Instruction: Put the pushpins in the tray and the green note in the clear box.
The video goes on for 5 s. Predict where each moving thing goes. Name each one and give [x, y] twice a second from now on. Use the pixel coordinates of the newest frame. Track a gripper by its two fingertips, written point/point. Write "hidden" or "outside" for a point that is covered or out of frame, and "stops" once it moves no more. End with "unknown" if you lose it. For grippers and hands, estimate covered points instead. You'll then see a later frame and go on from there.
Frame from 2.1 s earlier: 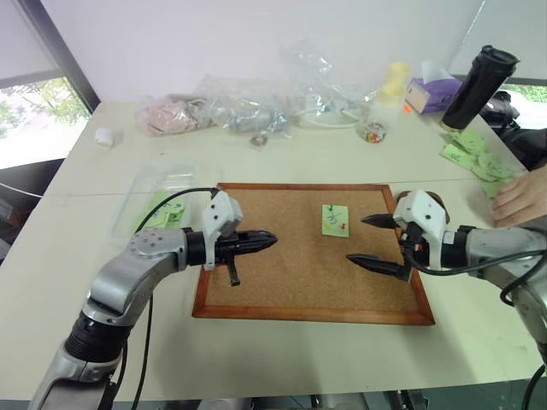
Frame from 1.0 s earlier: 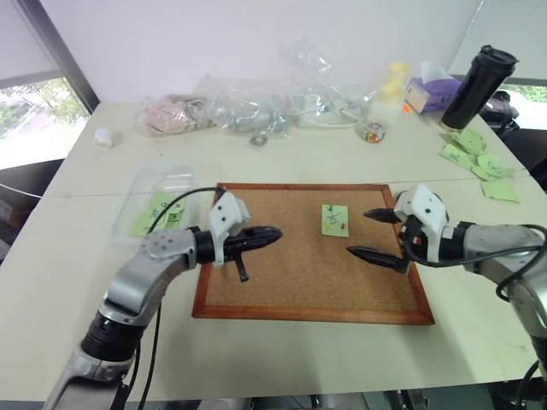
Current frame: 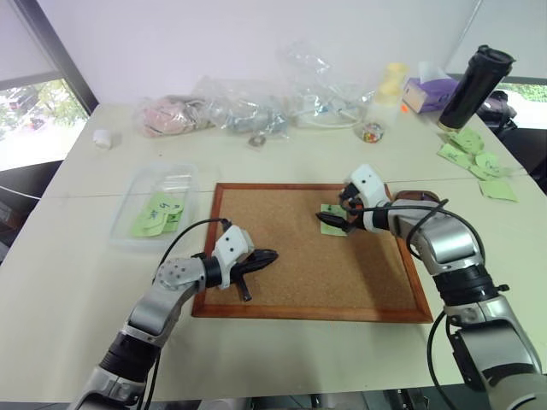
green pushpin: [330, 208] [329, 208] [362, 200] [398, 195] [420, 208] [410, 204] [409, 203] [409, 203] [409, 203] [409, 203] hidden
red pushpin: hidden hidden hidden [343, 228] [341, 228] [341, 228] [341, 228] [341, 228] [341, 228] [345, 223] [379, 210]
right gripper: [315, 214]/[339, 197] [326, 208]/[329, 206] [359, 201]/[362, 198] [396, 196]/[398, 192] [417, 208]/[421, 206] [402, 208]/[423, 195] [379, 213]/[398, 202] [358, 222]/[370, 213] [336, 231]/[342, 225] [342, 224]/[345, 221] [376, 211]/[379, 208]

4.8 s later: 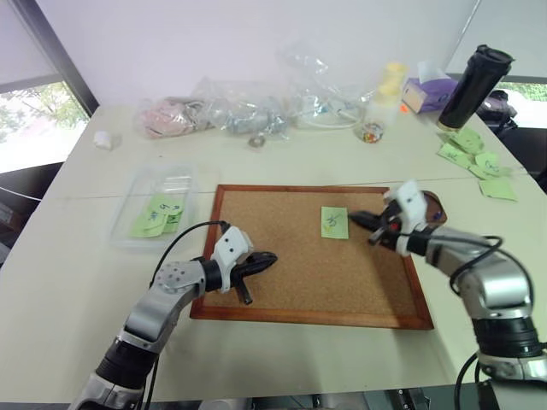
green paper note: [334, 223] [333, 223] [333, 223] [332, 223] [333, 223] [332, 223] [334, 224] [331, 218] [324, 220] [317, 219] [309, 218]
red pushpin: [350, 215] [421, 202] [413, 202] hidden [409, 202] stops
yellow pushpin: [327, 227] [326, 228] [326, 228] [326, 228] [326, 228] [324, 228] [325, 229] [323, 223] [317, 226] [311, 227] [305, 228]
left gripper: [278, 258]/[276, 255] [276, 259]/[274, 256] [276, 259]/[274, 256] [276, 259]/[274, 256] [277, 259]/[275, 256] [275, 259]/[274, 256] [276, 259]/[274, 257] [275, 260]/[274, 258] [283, 249]/[281, 247] [299, 230]/[297, 228] [315, 211]/[313, 209]
right gripper: [348, 216]/[350, 214] [419, 203]/[421, 200] [406, 204]/[422, 194] [388, 196]/[409, 188] [316, 231]/[330, 217] [321, 229]/[325, 224] [323, 229]/[325, 226] [321, 223]/[324, 221] [315, 227]/[317, 224] [309, 228]/[311, 225] [303, 230]/[304, 225]

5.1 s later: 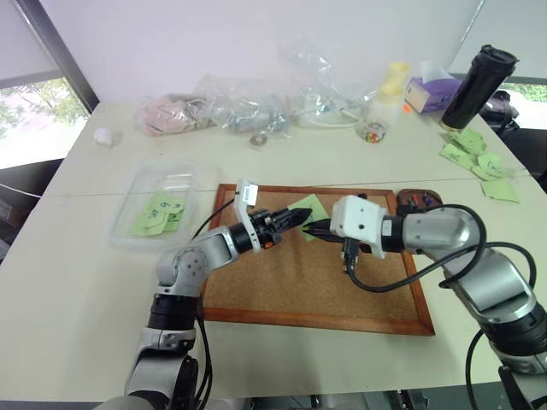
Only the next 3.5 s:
green paper note: [309, 218] [297, 224] [294, 228] [287, 223] [275, 212] [247, 190] [201, 197] [156, 205]
yellow pushpin: [304, 228] [322, 203] [403, 203] hidden hidden hidden hidden [417, 203]
left gripper: [312, 211]/[310, 209] [298, 215]/[297, 214] [296, 219]/[294, 217] [289, 213]/[287, 211] [277, 202]/[275, 201] [248, 179]/[245, 178] [218, 187]/[203, 178] [189, 195]/[161, 179]
right gripper: [302, 230]/[303, 225] [320, 205]/[322, 201] [401, 204]/[403, 201] [401, 207]/[407, 199] [369, 204]/[379, 189] [327, 209]/[338, 186] [325, 225]/[334, 200] [323, 240]/[329, 214]

